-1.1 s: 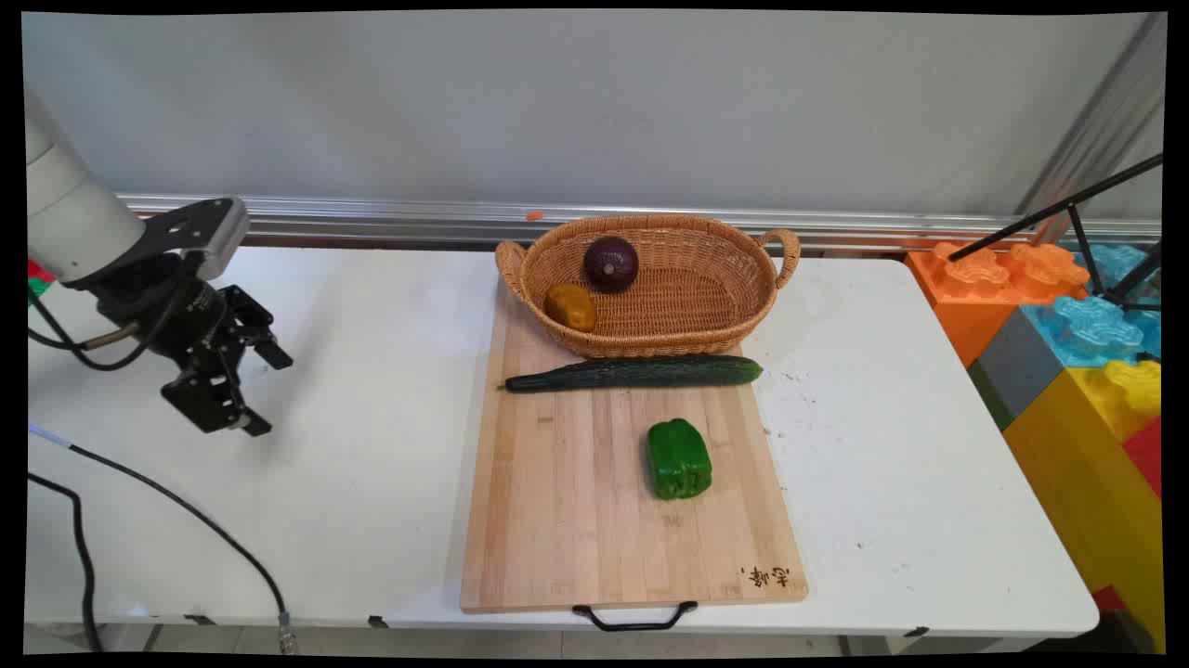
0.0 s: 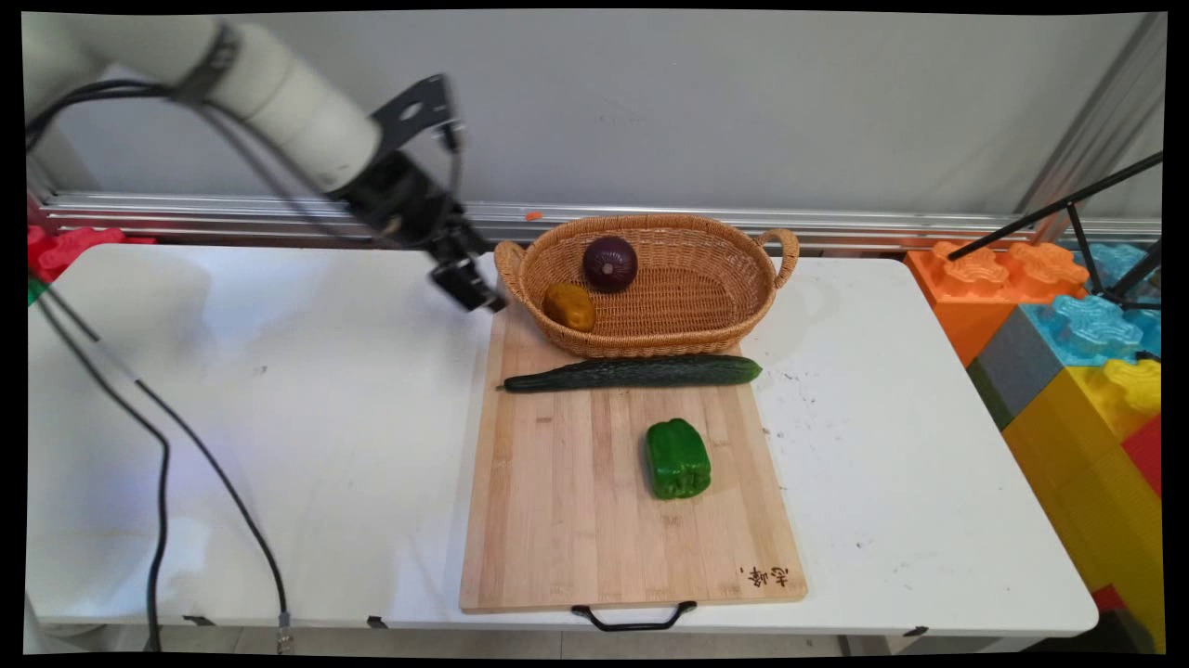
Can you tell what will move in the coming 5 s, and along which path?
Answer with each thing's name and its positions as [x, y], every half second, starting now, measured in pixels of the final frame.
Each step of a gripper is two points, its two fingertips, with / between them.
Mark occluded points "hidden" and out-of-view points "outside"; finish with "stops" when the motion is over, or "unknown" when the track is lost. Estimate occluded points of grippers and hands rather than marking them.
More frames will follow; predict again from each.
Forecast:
yellow-brown potato: [570, 308] [570, 308] [570, 308] [570, 308] [570, 308] [568, 306] [565, 304] [562, 302] [564, 300] [574, 296] [597, 279]
black robot gripper: [483, 308]/[502, 304] [530, 302]/[532, 287] [578, 295]/[563, 269] [577, 305]/[563, 273] [585, 315]/[567, 280] [587, 320]/[568, 284] [589, 325]/[568, 288] [584, 327]/[565, 288] [585, 325]/[568, 288] [596, 319]/[581, 283] [619, 304]/[605, 269]

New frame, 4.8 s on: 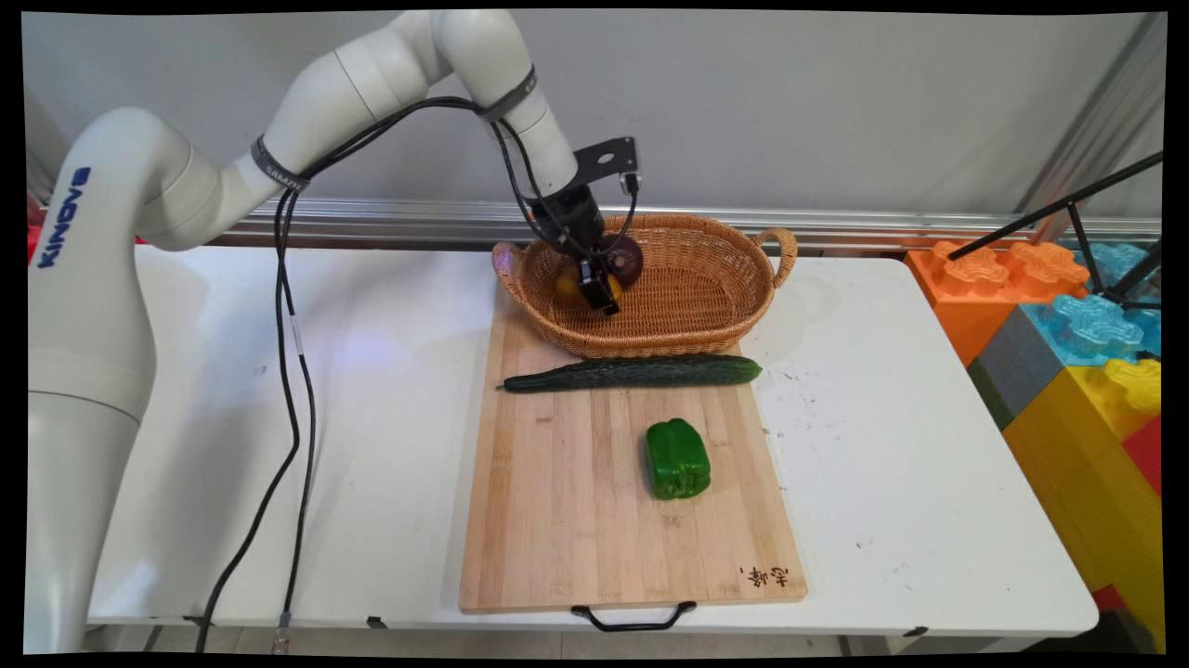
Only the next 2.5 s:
yellow-brown potato: [589, 286] [608, 271] [622, 269] [589, 324] [538, 415] [520, 466]
black robot gripper: [611, 310]/[596, 275] [631, 295]/[618, 262] [650, 293]/[637, 260] [622, 348]/[611, 313] [571, 445]/[565, 404] [552, 495]/[552, 449]

